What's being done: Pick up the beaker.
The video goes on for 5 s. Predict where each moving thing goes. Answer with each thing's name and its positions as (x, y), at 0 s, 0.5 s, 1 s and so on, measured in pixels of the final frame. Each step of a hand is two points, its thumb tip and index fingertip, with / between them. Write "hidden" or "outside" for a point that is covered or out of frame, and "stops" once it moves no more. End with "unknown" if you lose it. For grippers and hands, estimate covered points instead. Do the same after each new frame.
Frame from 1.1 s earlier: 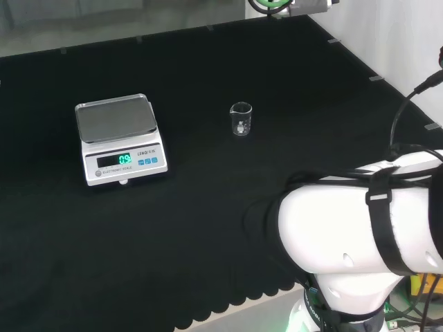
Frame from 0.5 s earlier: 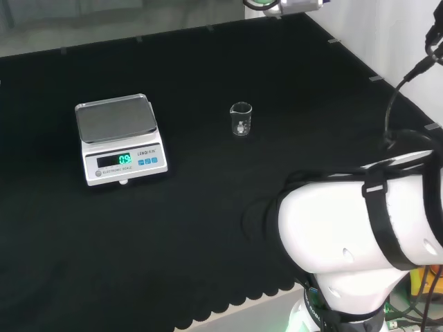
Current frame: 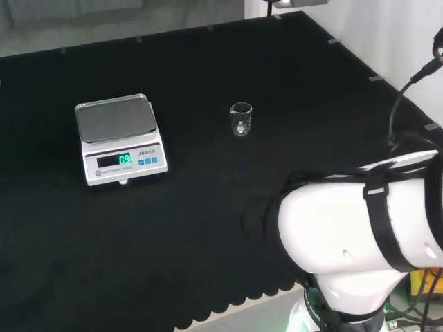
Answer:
white robot hand: outside outside (267, 22)/(269, 11) (273, 38)/(273, 25) (260, 64)/(258, 48) (247, 81)/(245, 66) (242, 94)/(241, 81) (238, 108)/(237, 95) (234, 115)/(235, 103) (232, 114)/(235, 101) (229, 110)/(233, 97)

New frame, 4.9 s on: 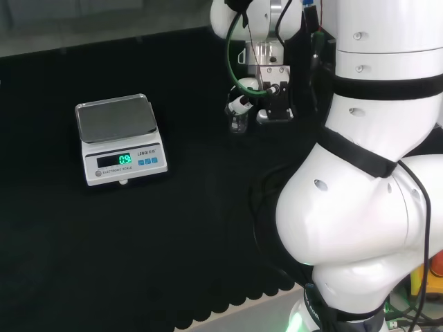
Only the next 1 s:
small glass beaker: (239, 118) (233, 102) (222, 68)
white robot hand: (230, 113)/(235, 100) (224, 97)/(228, 84) (214, 60)/(217, 48)

